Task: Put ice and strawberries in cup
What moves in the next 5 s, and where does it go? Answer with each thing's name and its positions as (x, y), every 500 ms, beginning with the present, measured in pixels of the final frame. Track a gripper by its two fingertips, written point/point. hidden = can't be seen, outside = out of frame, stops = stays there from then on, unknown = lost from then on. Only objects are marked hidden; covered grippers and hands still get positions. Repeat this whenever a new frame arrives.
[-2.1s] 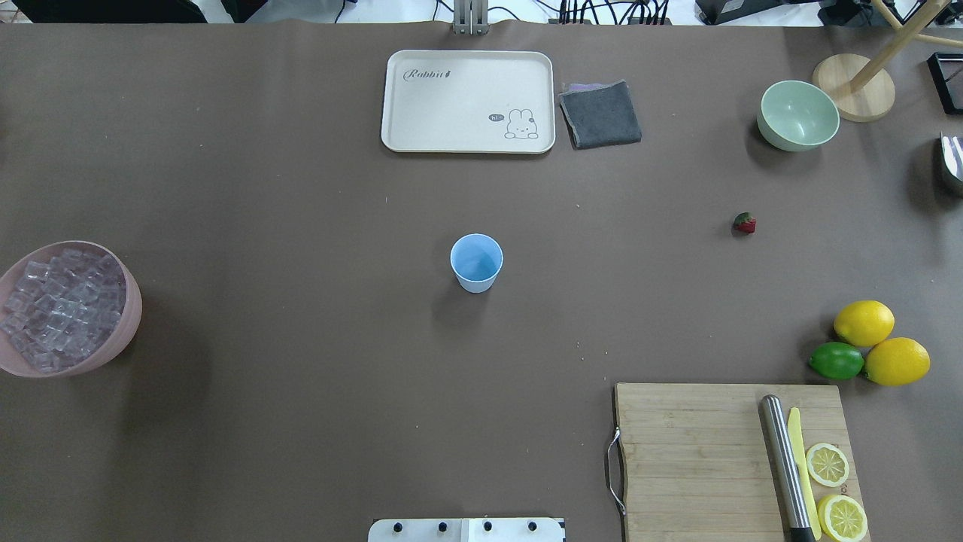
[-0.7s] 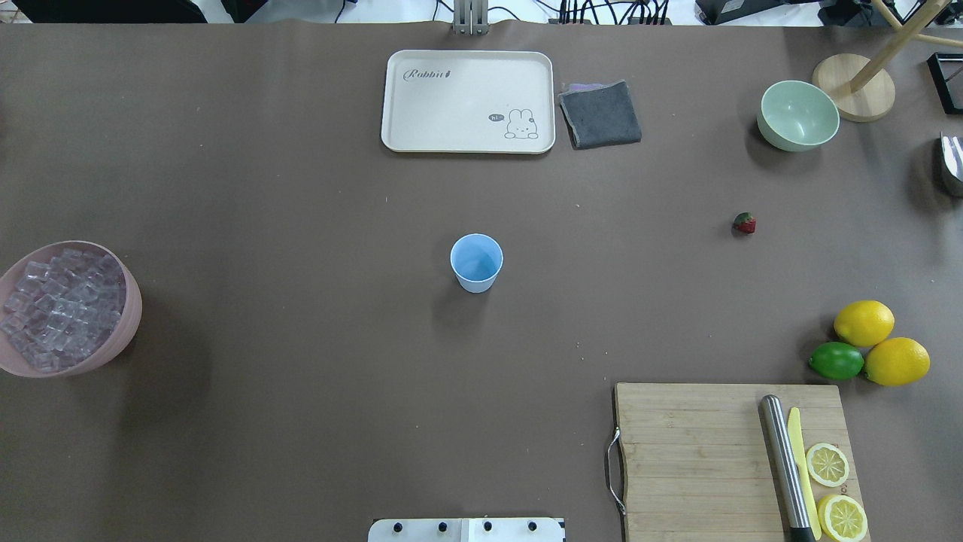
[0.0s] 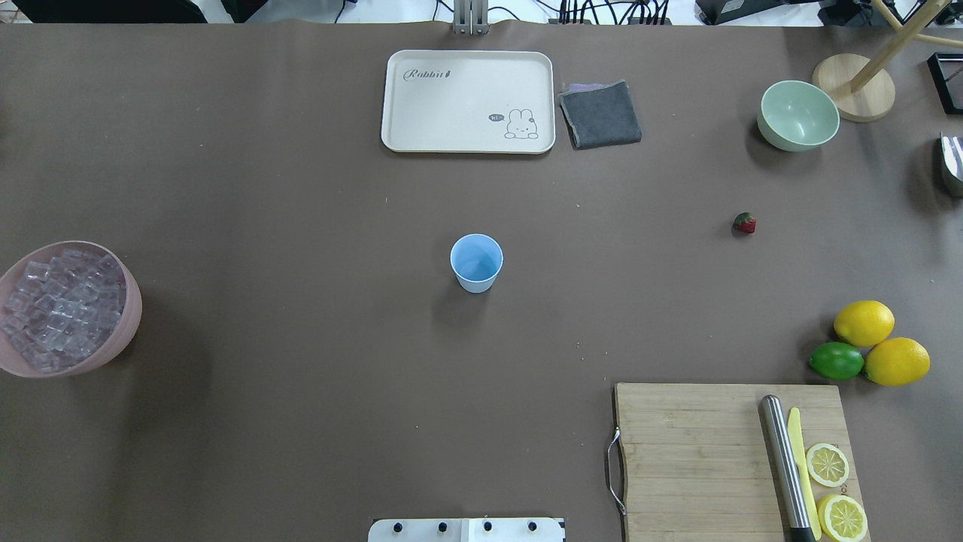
robot's left gripper: outside outside outside outside outside/(47, 257) (24, 279)/(76, 301) (24, 292)/(76, 315) (26, 295)/(78, 318) (32, 301)/(83, 324) stops

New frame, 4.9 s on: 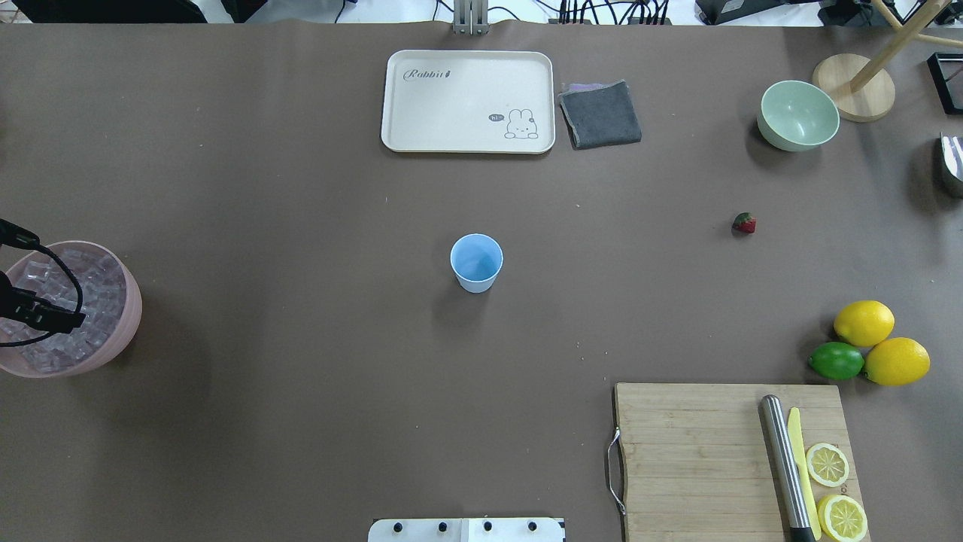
clear ice cube: (75, 313) (75, 313) (72, 312) (68, 311) (62, 303) (55, 281) (96, 233) (198, 217) (319, 215) (440, 213) (497, 237)
robot's left gripper: (32, 300)/(81, 322) (46, 303)/(81, 319) (54, 306)/(76, 316) (58, 308)/(73, 315) (53, 305)/(68, 312) (45, 285)/(59, 292) (81, 244)/(94, 248) (197, 198)/(211, 197) (338, 203)/(355, 200) (428, 231)/(447, 228) (465, 251)/(484, 248)

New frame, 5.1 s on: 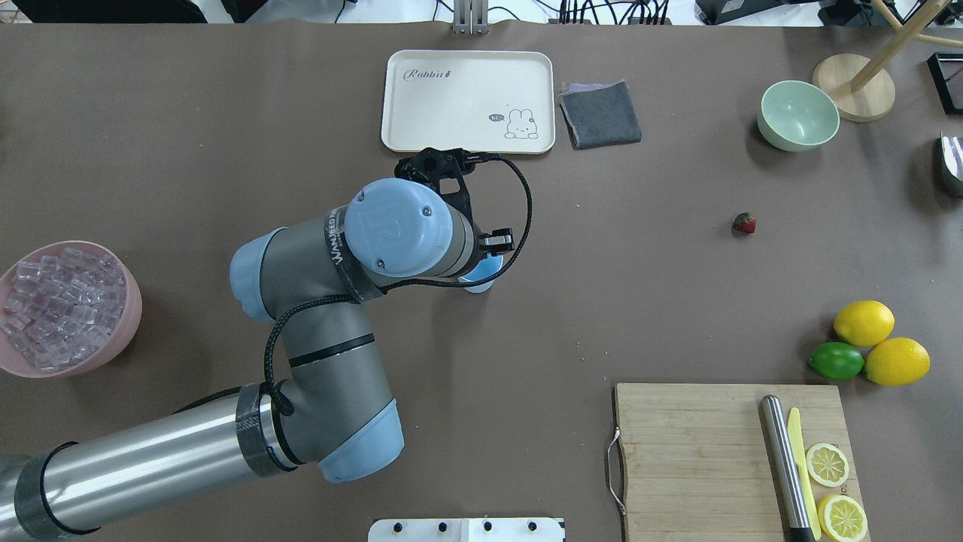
clear ice cube: (501, 241) (504, 249) (492, 259) (479, 269) stops
robot's left gripper: (466, 253)/(484, 250) (468, 261)/(487, 258) (462, 262)/(492, 258) (428, 265)/(488, 259) (344, 257)/(405, 259) (185, 215)/(245, 229) (28, 201)/(87, 230) (2, 240)/(56, 267) (30, 282)/(80, 305) (59, 304)/(107, 326) (52, 315)/(98, 335)

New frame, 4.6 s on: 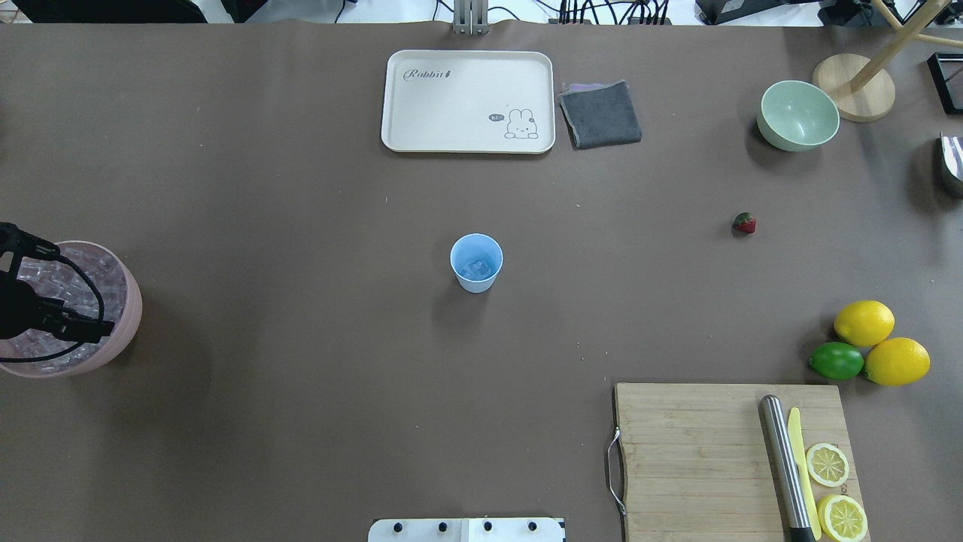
clear ice cube: hidden hidden (84, 328) (80, 323) (74, 302) (135, 229) (268, 215) (385, 210) (487, 204) (489, 222) (479, 267)
robot's left gripper: (62, 308)/(110, 330) (50, 317)/(94, 336) (65, 321)/(91, 332) (71, 322)/(83, 327) (65, 302)/(77, 307) (117, 226)/(128, 226) (259, 214)/(271, 210) (411, 232)/(425, 227) (465, 222)/(478, 217) (469, 229)/(482, 224) (466, 238)/(484, 233)

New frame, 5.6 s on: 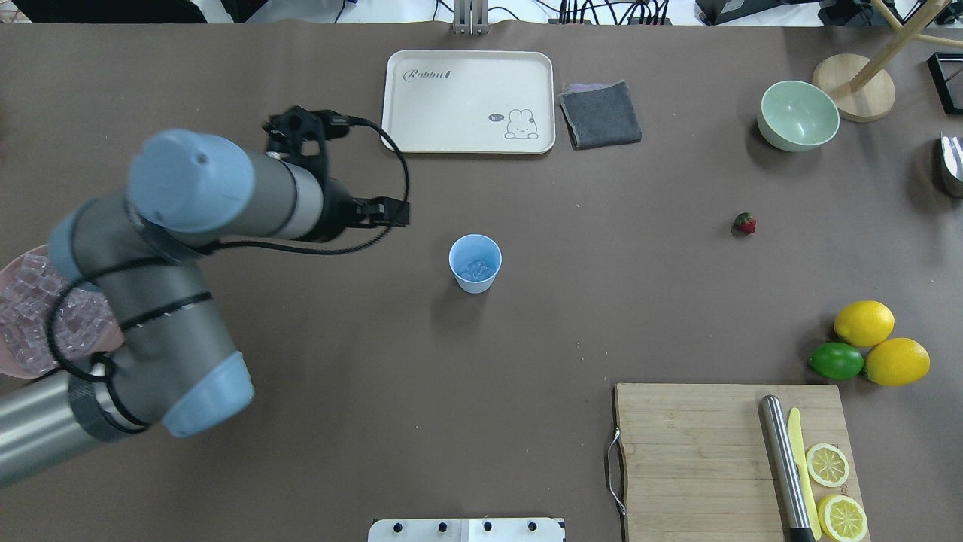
red strawberry: (745, 224) (745, 224) (745, 224) (745, 224) (745, 224) (745, 224) (744, 224) (734, 219) (697, 201) (603, 195) (516, 236)
robot's left gripper: (348, 223)/(406, 220) (119, 161)/(175, 177) outside outside outside outside outside outside outside outside outside
robot's right gripper: outside (914, 168)/outside (801, 165)/(859, 168) (749, 165)/(804, 165) (719, 196)/(771, 197) (722, 213)/(771, 213) (722, 219)/(762, 219) (720, 218)/(740, 218) (689, 198)/(709, 199) (587, 188)/(608, 190) (492, 231)/(514, 234)

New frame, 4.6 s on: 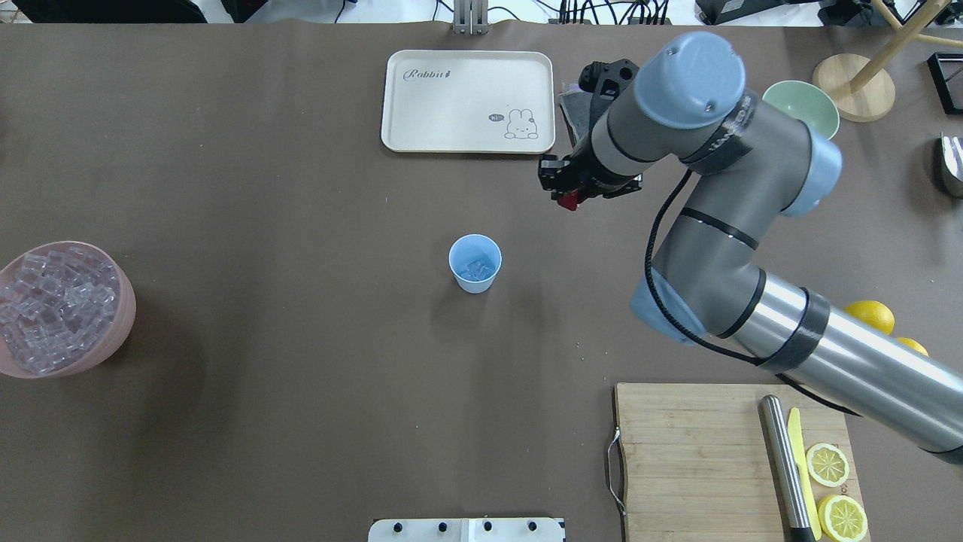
red strawberry: (567, 199) (494, 251) hidden (466, 273) stops
robot's right gripper: (551, 196)/(573, 198) (479, 246)/(501, 248) (458, 258)/(481, 260) (441, 247)/(495, 255) (454, 229)/(515, 237) (559, 203)/(619, 214) (755, 168)/(815, 163) outside outside outside outside

